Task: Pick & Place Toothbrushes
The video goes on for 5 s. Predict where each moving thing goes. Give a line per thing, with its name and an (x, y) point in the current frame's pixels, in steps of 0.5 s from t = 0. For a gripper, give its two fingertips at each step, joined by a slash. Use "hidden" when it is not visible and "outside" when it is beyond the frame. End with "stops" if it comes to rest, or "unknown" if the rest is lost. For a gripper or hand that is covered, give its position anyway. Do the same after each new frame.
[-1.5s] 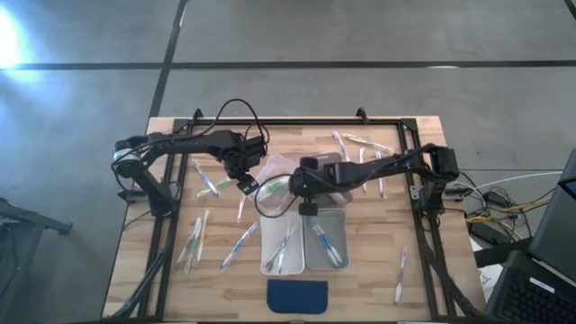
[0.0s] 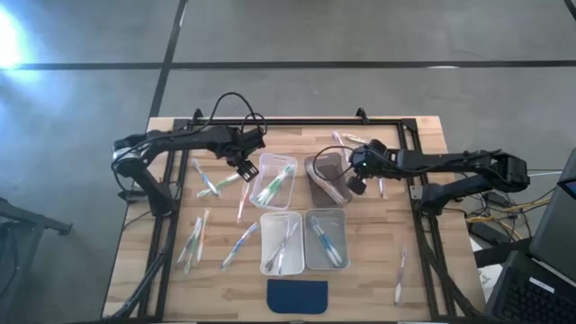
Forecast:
robot's left gripper: (237, 158)/(244, 167) (245, 165)/(252, 172) (255, 172)/(261, 179) (251, 174)/(258, 182) (254, 181)/(260, 189) (255, 183)/(261, 191) (241, 169)/(248, 178) (241, 151)/(248, 159) (256, 144)/(262, 152) stops
robot's right gripper: (352, 166)/(352, 166) (348, 174)/(348, 174) (342, 179)/(342, 179) (346, 179)/(346, 179) (346, 192)/(346, 192) (346, 192)/(346, 192) (354, 179)/(354, 179) (381, 173)/(381, 173) (386, 172)/(389, 171) (377, 174)/(387, 171) (379, 177)/(389, 175)

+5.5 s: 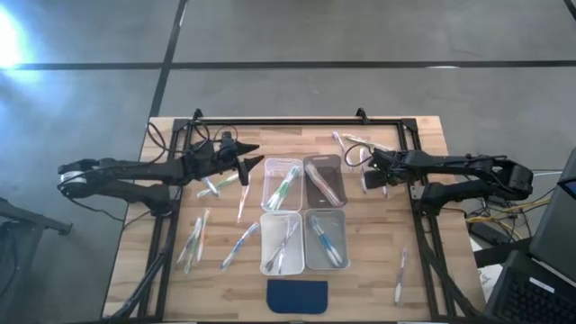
purple toothbrush: (383, 175) (367, 164) (352, 153) (323, 175) (296, 196) (285, 203) (277, 207) (269, 212) (274, 201) (279, 190) (289, 201)
robot's left gripper: (259, 146)/(264, 155) (260, 147)/(265, 156) (260, 148)/(265, 158) (267, 160)/(267, 172) (267, 187)/(263, 203) (277, 197)/(273, 213) (277, 203)/(273, 218) (275, 209)/(275, 211) (277, 205)/(277, 206) (281, 184)/(281, 185) (288, 191)/(289, 192)
robot's right gripper: (382, 181)/(388, 181) (383, 179)/(383, 179) (358, 156)/(358, 156) (323, 184)/(323, 183) (301, 200)/(301, 200) (278, 206)/(278, 206) (278, 205)/(279, 205) (278, 207)/(278, 207) (286, 199)/(289, 192) (351, 173)/(362, 164) (383, 158)/(396, 150)

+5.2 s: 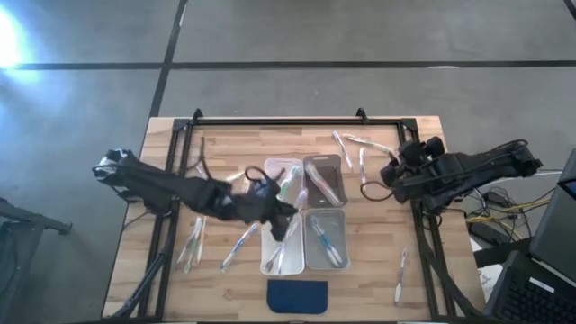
purple toothbrush: (294, 210) (300, 240) (293, 242) (286, 244) (279, 246) (279, 247) (279, 247) (280, 246) (281, 244) stops
robot's left gripper: (295, 207)/(296, 208) (309, 234)/(310, 235) (294, 237)/(295, 237) (286, 235)/(287, 235) (284, 231)/(285, 231) (285, 238)/(286, 238) (286, 237)/(288, 238) (281, 240)/(291, 243) (282, 239)/(292, 243) (282, 254)/(291, 260) (281, 252)/(290, 256)
robot's right gripper: (390, 153)/(402, 145) (401, 148)/(414, 140) stops

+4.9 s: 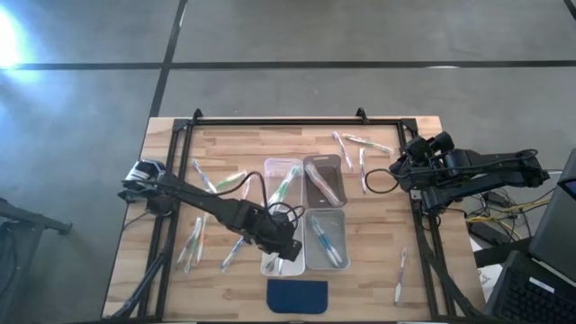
robot's left gripper: (281, 251)/(291, 255) (278, 249)/(286, 253) (281, 282)/(284, 291) (263, 249)/(268, 258) (259, 213)/(264, 223) (248, 190)/(254, 199) (225, 171)/(233, 175) (233, 184)/(240, 188) (235, 192)/(243, 195) (240, 202)/(248, 206) (241, 203)/(245, 205)
robot's right gripper: (400, 149)/(413, 140) (401, 148)/(413, 140) (400, 149)/(413, 140) (401, 148)/(413, 140) (393, 152)/(398, 147) stops

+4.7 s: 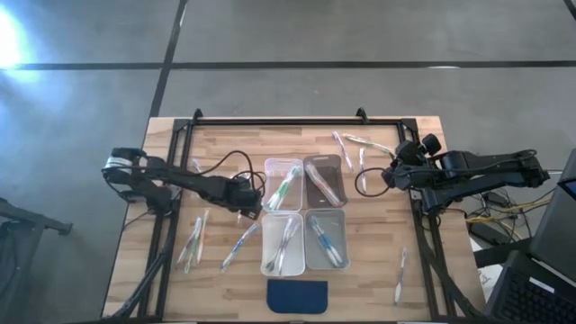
pink toothbrush: (244, 198) (244, 194) (244, 191) (261, 194) (278, 198) (295, 202) (292, 196) (291, 199) (292, 198) (301, 186) (314, 171)
robot's left gripper: (239, 203)/(247, 207) (242, 203)/(244, 204) (243, 195)/(244, 196) (253, 180)/(254, 181) (284, 187)/(284, 189) (297, 201)/(298, 203) (295, 195)/(296, 198) (295, 199)/(295, 201) (295, 199)/(295, 202) (296, 194)/(296, 200) (280, 175)/(283, 191)
robot's right gripper: (390, 153)/(398, 146) (390, 153)/(398, 146) (390, 154)/(399, 146) (367, 163)/(372, 157) (342, 185)/(343, 180) (326, 195)/(327, 189) (305, 200)/(306, 190) (290, 203)/(291, 192) (287, 200)/(287, 199) (290, 196)/(290, 195) (323, 168)/(324, 168)

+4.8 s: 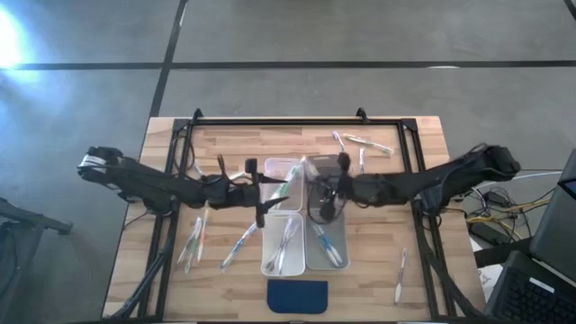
pink toothbrush: (311, 175) (319, 165) (323, 164) (324, 170) (324, 173) (325, 176) (325, 178) (324, 181) stops
robot's left gripper: (287, 181)/(289, 196) (274, 172)/(277, 188) (268, 167)/(273, 182) (262, 167)/(266, 181) stops
robot's right gripper: (308, 178)/(308, 178) (333, 170)/(334, 169) (335, 181)/(335, 180) (338, 191)/(338, 190) (338, 194)/(339, 194) (337, 194)/(338, 194) (337, 194)/(337, 194) (337, 199)/(337, 199) (333, 199)/(337, 197) (328, 197)/(337, 190) (331, 182)/(339, 175)

